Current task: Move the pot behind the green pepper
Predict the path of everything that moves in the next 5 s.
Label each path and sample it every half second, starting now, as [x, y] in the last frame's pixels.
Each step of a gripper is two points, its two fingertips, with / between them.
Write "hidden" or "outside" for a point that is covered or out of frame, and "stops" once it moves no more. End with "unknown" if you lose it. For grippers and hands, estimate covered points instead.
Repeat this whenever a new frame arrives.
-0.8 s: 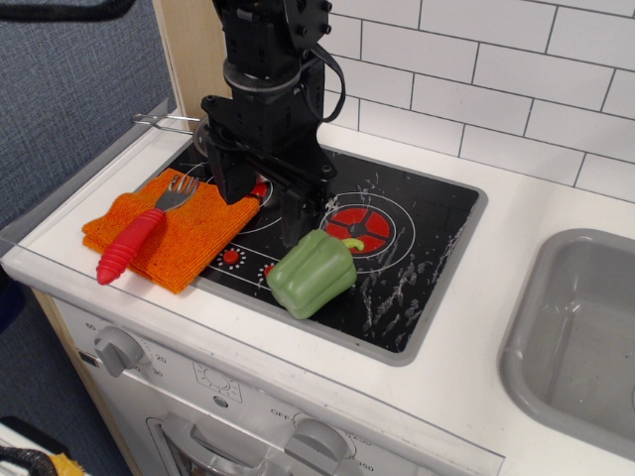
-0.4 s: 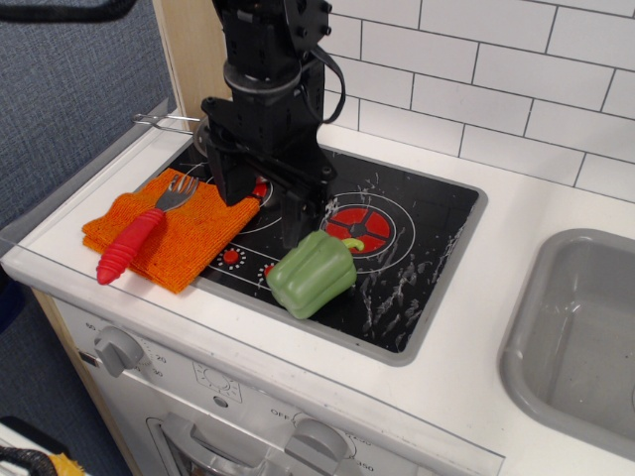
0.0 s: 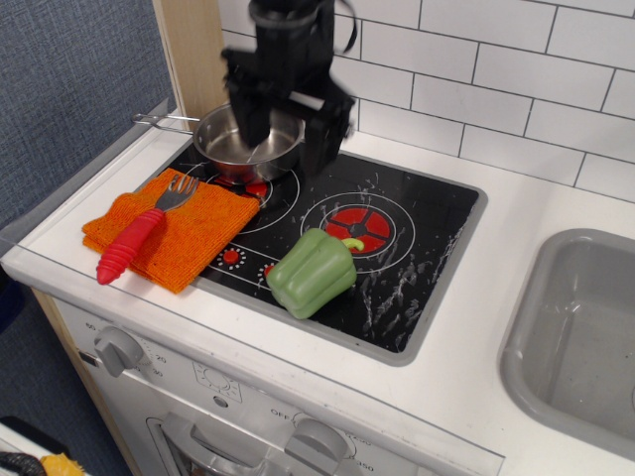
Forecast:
small steel pot with wire handle: [245, 142] [245, 142] [245, 142] [246, 144] [248, 123] [331, 99] [377, 125] [401, 163] [425, 201] [436, 217] [438, 219]
black robot gripper: [252, 147]/[312, 177] [260, 153]/[309, 179] [268, 160]/[307, 182] [276, 168]/[301, 185] [280, 146]/[297, 158] [361, 134]/[375, 147] [404, 165]/[418, 179] [425, 202]/[439, 219] [445, 239]/[461, 259] [439, 235]/[472, 265] [414, 203]/[476, 248]

